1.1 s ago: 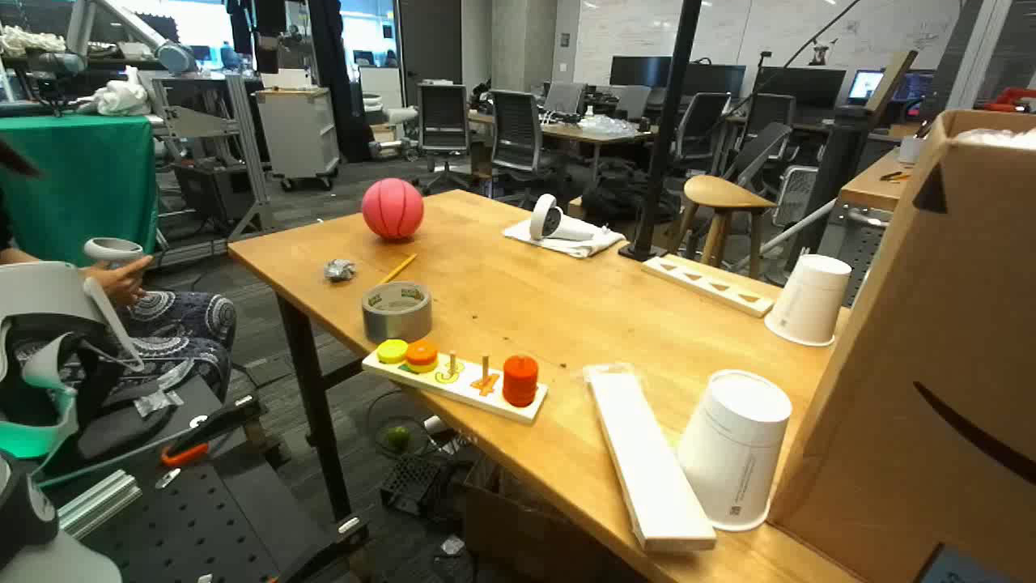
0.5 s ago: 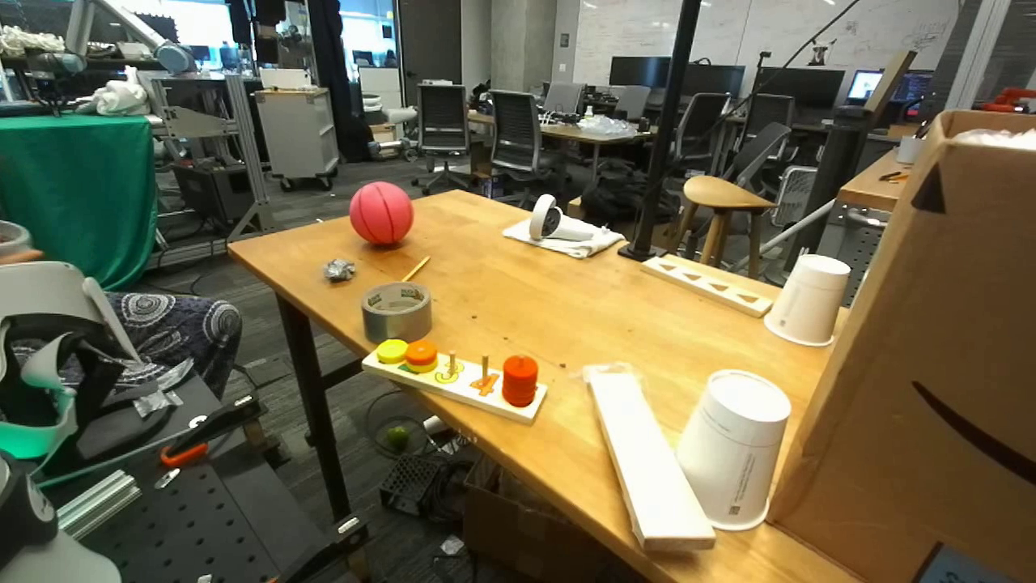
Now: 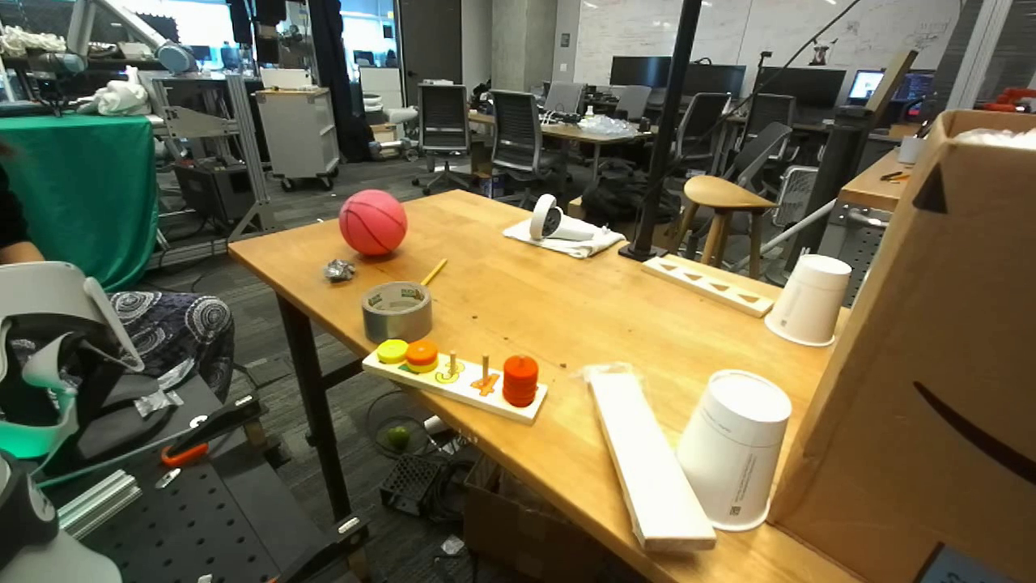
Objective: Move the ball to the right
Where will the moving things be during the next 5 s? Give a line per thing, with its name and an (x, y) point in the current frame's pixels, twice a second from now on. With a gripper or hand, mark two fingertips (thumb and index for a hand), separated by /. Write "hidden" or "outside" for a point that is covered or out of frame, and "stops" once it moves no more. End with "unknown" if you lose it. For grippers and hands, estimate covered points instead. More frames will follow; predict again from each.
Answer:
pink basketball: (372, 223) (366, 223) (373, 217) (377, 218) (371, 222) (376, 219) (379, 218) (380, 222) (428, 238) (529, 271) (640, 304)
yellow pencil: (427, 280) (444, 283) (462, 289) (481, 292) (496, 293) (510, 296) (525, 298) (538, 299) stops
human hand: outside outside (74, 217)/(79, 245) (131, 250)/(126, 279) (128, 273)/(117, 296) (118, 279)/(120, 292) (109, 285)/(121, 292) (104, 293)/(116, 302) (103, 296)/(117, 309) (97, 288)/(112, 299) (92, 281)/(108, 291)
gripper: (269, 61)/(246, 44) (262, 73)/(236, 58) (262, 89)/(220, 85) (296, 120)/(247, 120) (275, 157)/(226, 149) (245, 189)/(200, 171) (258, 200)/(216, 182) (307, 222)/(268, 204) (388, 244)/(351, 230) (390, 198)/(349, 201) (282, 163)/(242, 171)

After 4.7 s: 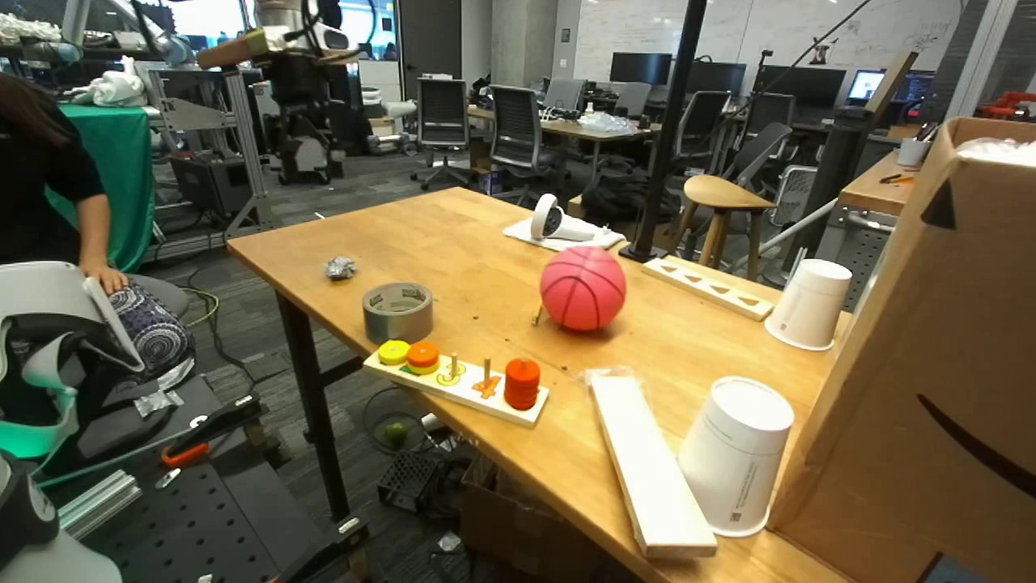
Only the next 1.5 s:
pink basketball: (583, 288) (691, 319) (728, 310) (758, 300)
gripper: (338, 178)/(297, 184) (259, 154)/(220, 162) stops

